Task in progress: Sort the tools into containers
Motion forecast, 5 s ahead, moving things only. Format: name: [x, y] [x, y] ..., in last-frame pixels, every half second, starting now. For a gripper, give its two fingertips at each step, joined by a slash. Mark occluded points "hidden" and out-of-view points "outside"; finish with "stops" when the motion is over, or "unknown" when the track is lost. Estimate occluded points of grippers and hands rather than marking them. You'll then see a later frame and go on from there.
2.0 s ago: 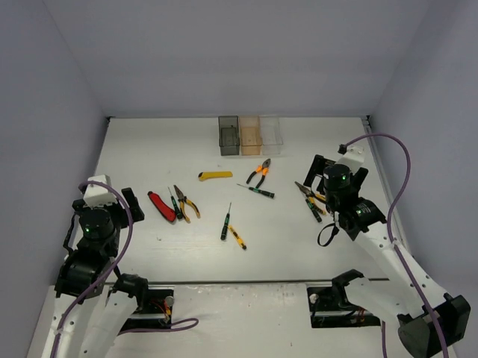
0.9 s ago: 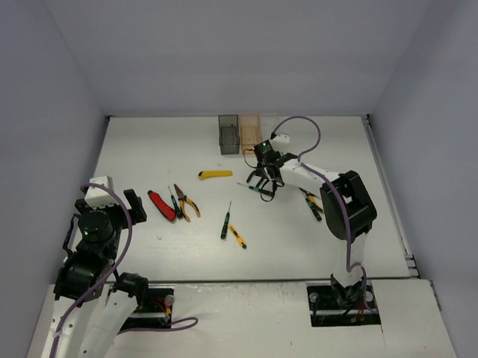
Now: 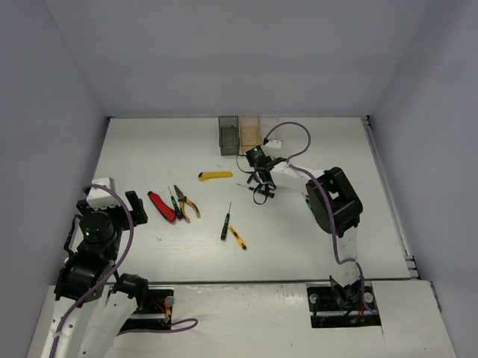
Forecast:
orange and black pliers: [259, 172] [268, 156] [277, 139] [277, 133] [273, 133] [270, 131] [270, 133] [270, 139] stops
robot's right gripper: [264, 177]/[265, 178] [269, 171]/[270, 171] [281, 138]/[282, 138] [282, 132]/[283, 131] [276, 129]/[277, 129] [275, 131]/[276, 131] [273, 135]/[278, 133] [278, 140]/[287, 136] [298, 172]/[311, 172] [311, 189]/[321, 192] [314, 199]/[321, 201]

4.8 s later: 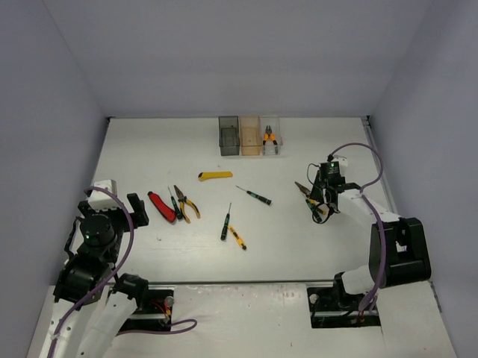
yellow long-nose pliers: [314, 198] [314, 197] [316, 191] [303, 166] [280, 129] [272, 131] [272, 135] stops
green and black screwdriver: [312, 207] [312, 208] [302, 213] [292, 216] [283, 218] [278, 220] stops
robot's right gripper: [315, 196]/[323, 198] [310, 201]/[317, 203] [311, 199]/[312, 199] [300, 185]/[301, 186] [275, 133]/[276, 134] [264, 134]/[265, 134] [266, 137]/[267, 137] [264, 135]/[272, 139] [251, 131]/[260, 131] [198, 194]/[205, 190] [194, 211]/[199, 207]

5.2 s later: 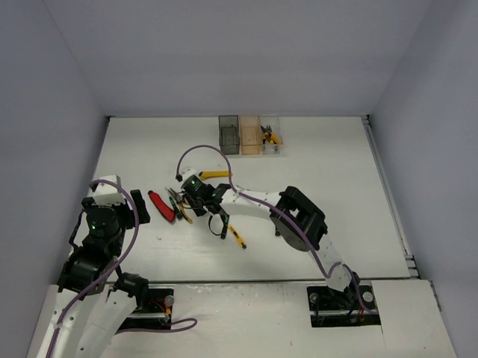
yellow long-nose pliers: [184, 204] [202, 193] [270, 131] [272, 133] [271, 134] stops
robot's right gripper: [196, 209]/[197, 208] [215, 194]/[215, 193] [281, 139]/[282, 139] [281, 144]/[282, 144] [284, 140]/[284, 140] [282, 142]/[283, 142] [278, 136]/[284, 136] [267, 130]/[275, 129] [280, 202]/[290, 202] [278, 215]/[286, 216] [276, 221]/[281, 221]

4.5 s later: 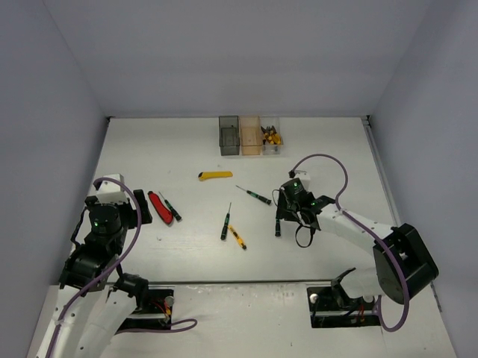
green and black screwdriver: [278, 219] [280, 216] [280, 206] [259, 123] [252, 128] [250, 129] [250, 138] stops
robot's right gripper: [278, 214]/[287, 215] [276, 221]/[281, 221] [281, 213]/[282, 213] [258, 124]/[259, 124] [250, 132]/[251, 131] [247, 131]/[252, 131] [252, 143]/[259, 141] [254, 186]/[263, 182] [249, 205]/[256, 200] [247, 193]/[253, 188] [257, 192]/[262, 188]

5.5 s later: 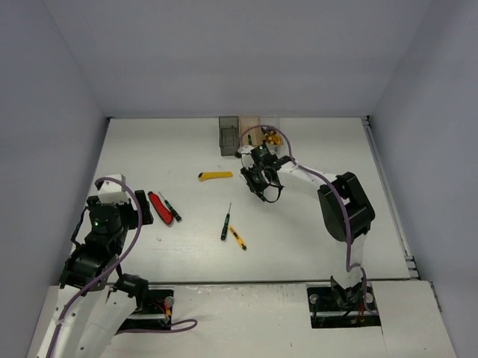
green and black screwdriver: [253, 189] [255, 104] [252, 128] [247, 142] stops
robot's left gripper: [120, 205]/[147, 201] [121, 205]/[147, 201] [122, 205]/[148, 202] [132, 203]/[157, 201] [194, 206]/[214, 209] [218, 221]/[231, 225] [224, 222]/[232, 224] [224, 219]/[231, 220] [226, 213]/[234, 213] [226, 213]/[232, 213] [222, 214]/[230, 214]
robot's right gripper: [252, 188]/[253, 188] [253, 106]/[254, 106] [252, 132]/[253, 132] [250, 133]/[259, 134] [282, 148]/[293, 148] [298, 180]/[309, 181] [298, 182]/[310, 184] stops

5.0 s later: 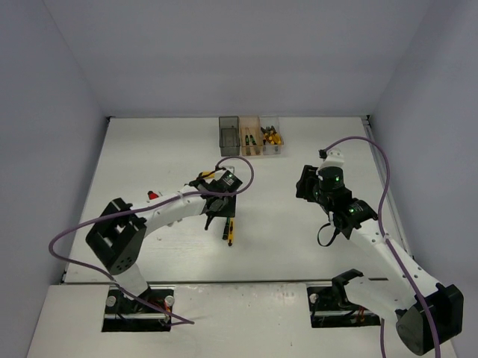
green and black screwdriver: [228, 222] [228, 222] [226, 222] [225, 221] [230, 195] [243, 134] [246, 125] [247, 127] [244, 140] stops
robot's left gripper: [222, 213]/[230, 213] [222, 226]/[229, 227] [223, 230]/[229, 231] [224, 230]/[227, 231] [233, 203]/[234, 203] [249, 133]/[250, 133] [250, 136]/[252, 136] [251, 135]/[252, 134] [245, 137]/[253, 135] [207, 137]/[220, 134] [184, 209]/[196, 205]
robot's right gripper: [298, 185]/[309, 186] [298, 186]/[309, 188] [298, 186]/[309, 188] [298, 187]/[309, 188] [297, 187]/[309, 188] [297, 187]/[308, 188] [294, 192]/[305, 193] [293, 192]/[305, 193] [293, 192]/[304, 193] [288, 195]/[299, 195] [284, 193]/[295, 193]

